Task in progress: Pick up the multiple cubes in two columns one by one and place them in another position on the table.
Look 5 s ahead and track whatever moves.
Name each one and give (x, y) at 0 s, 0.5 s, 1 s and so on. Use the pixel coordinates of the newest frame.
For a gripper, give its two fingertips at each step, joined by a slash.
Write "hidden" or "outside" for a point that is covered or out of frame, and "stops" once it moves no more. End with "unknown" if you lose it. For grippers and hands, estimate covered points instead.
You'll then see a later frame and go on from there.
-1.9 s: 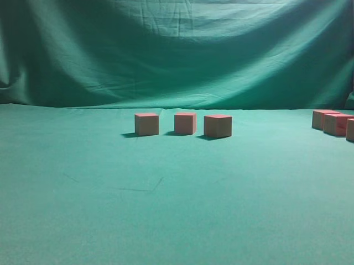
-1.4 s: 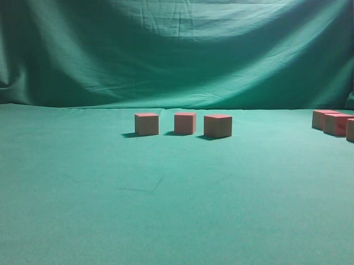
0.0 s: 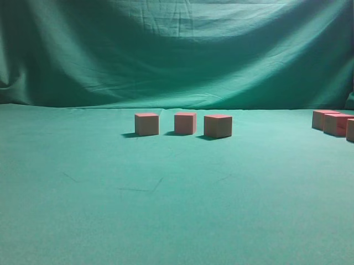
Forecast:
pink cube: hidden hidden (299, 43) (228, 72) (156, 101) (123, 116) (126, 116) (127, 119) stops
black gripper: outside outside (281, 54)/(320, 50) (210, 82)/(246, 80) (140, 110)/(172, 109) (109, 125)/(138, 125) (111, 124)/(139, 125) (113, 128)/(141, 129) (112, 131)/(140, 131) stops

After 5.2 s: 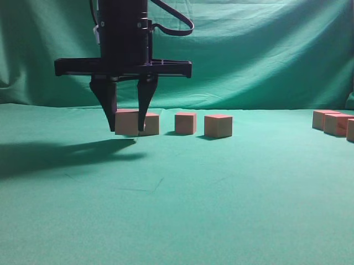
pink cube: (127, 122) (127, 129) stops
black gripper: (113, 131)/(141, 131) (113, 138)/(141, 137) (111, 137)/(140, 137) (111, 137)/(139, 137) (111, 137)/(141, 137) (96, 120)/(138, 121) (74, 93)/(129, 96) outside outside (352, 44)/(353, 39) (346, 90)/(353, 85)

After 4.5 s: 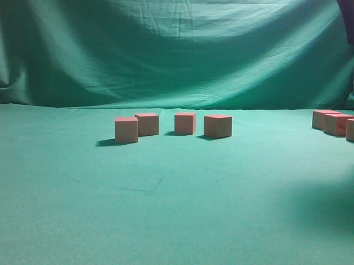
pink cube: (353, 131) (353, 131) (353, 131) (353, 119) (353, 103) hidden hidden (144, 76) (139, 117) (145, 125) (141, 131)
black gripper: (352, 44)/(353, 39) (346, 92)/(353, 87) (341, 139)/(353, 135) (339, 130)/(353, 125) (339, 112)/(353, 108) outside outside (120, 87)/(155, 78) (120, 129)/(148, 120) (129, 136)/(155, 127) (125, 142)/(152, 132)

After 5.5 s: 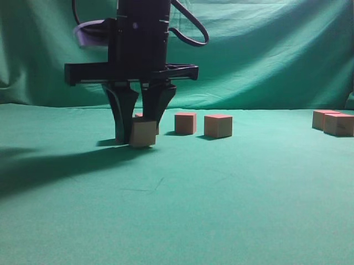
black gripper: (124, 144)/(151, 134) (124, 147)/(152, 136) (112, 151)/(165, 139) (116, 98)/(171, 90) outside outside outside outside outside outside outside

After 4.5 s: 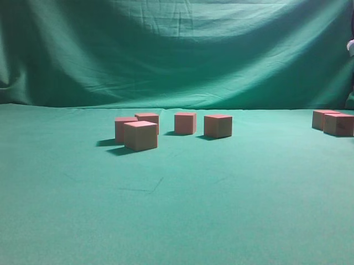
pink cube: hidden hidden (310, 20) (208, 38) (174, 99) (166, 115) (171, 120) (170, 129) (168, 137) stops
black gripper: outside outside (291, 28)/(329, 24) (188, 48)/(227, 42) (159, 110)/(186, 100) (153, 127)/(176, 116) (161, 133)/(178, 121) (161, 140)/(178, 128) (158, 149)/(176, 135) (159, 149)/(177, 135) (159, 152)/(180, 135)

